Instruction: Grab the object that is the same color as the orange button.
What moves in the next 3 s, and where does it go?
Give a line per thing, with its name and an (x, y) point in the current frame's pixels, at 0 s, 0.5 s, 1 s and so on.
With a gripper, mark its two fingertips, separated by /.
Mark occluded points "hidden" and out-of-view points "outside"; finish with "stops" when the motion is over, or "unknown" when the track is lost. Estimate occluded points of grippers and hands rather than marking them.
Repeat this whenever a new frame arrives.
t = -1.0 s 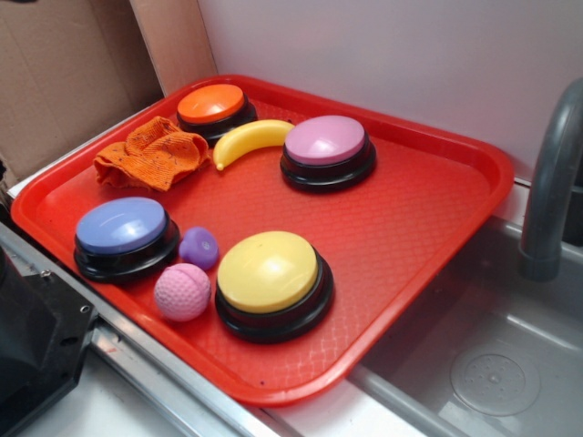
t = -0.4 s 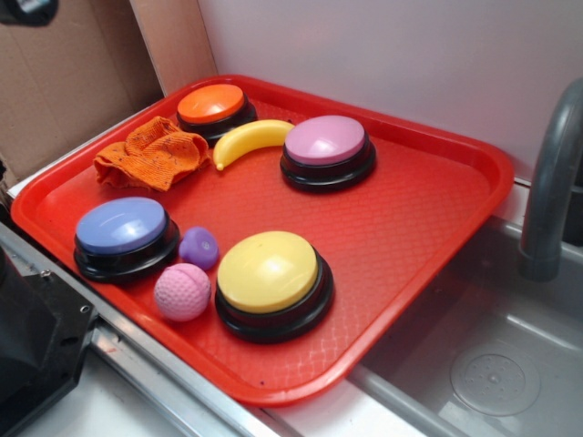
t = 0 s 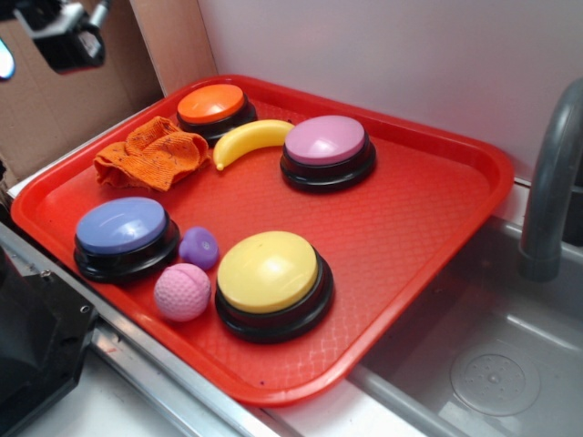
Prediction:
orange cloth: (151, 155) (151, 155) (151, 155) (155, 156) (149, 163) (155, 107) (159, 74)
black robot gripper: (0, 86)/(80, 66) (38, 140)/(119, 116) (78, 182)/(150, 160) (100, 180)/(150, 162) (102, 175)/(131, 169) (113, 100)/(143, 95) (119, 56)/(149, 50)

